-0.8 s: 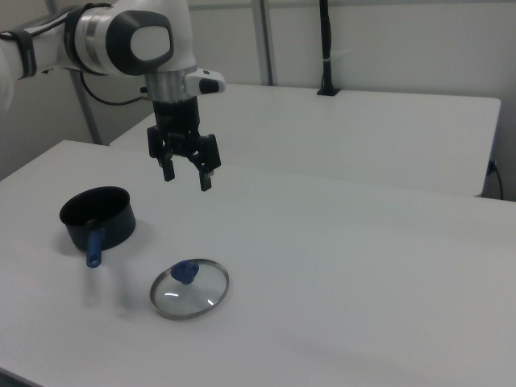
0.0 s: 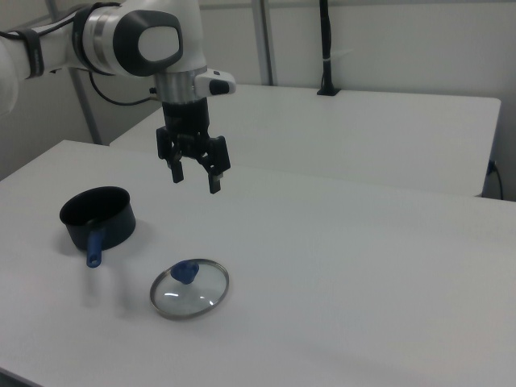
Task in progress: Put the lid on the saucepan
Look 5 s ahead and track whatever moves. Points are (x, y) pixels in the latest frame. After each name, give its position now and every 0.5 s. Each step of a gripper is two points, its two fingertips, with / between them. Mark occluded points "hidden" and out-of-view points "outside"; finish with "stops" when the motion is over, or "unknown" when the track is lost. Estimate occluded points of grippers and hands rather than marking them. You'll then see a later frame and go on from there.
glass lid with blue knob: (189, 288) (189, 288) (189, 288) (189, 288) (189, 288) (189, 288) (189, 288) (189, 287) (188, 285) (187, 283) (183, 256)
robot gripper: (178, 181)/(214, 191) (180, 177)/(217, 188) (179, 177)/(217, 187) (175, 186)/(213, 195) (169, 203)/(207, 211) (166, 249)/(203, 258) (165, 263)/(201, 271) (165, 268)/(200, 275) (168, 268)/(200, 273) (171, 267)/(199, 272) (168, 241)/(194, 245)

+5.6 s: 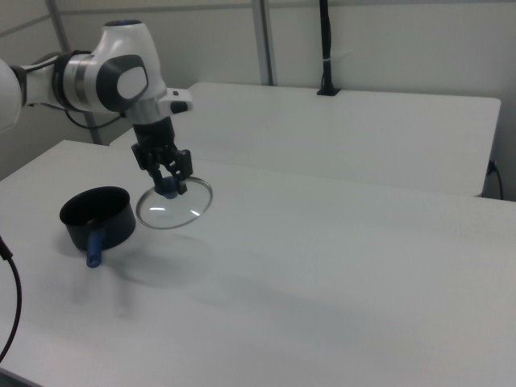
glass lid with blue knob: (174, 202) (145, 198) (115, 194) (102, 195) (96, 199) (92, 202) stops
robot gripper: (160, 188)/(182, 193) (131, 184)/(152, 189) (103, 181)/(122, 186) (90, 182)/(109, 187) (84, 186)/(101, 190) (80, 186)/(97, 191) (82, 180)/(102, 186) (85, 173)/(107, 181) (93, 170)/(119, 178) (116, 174)/(149, 182) (140, 178)/(179, 186)

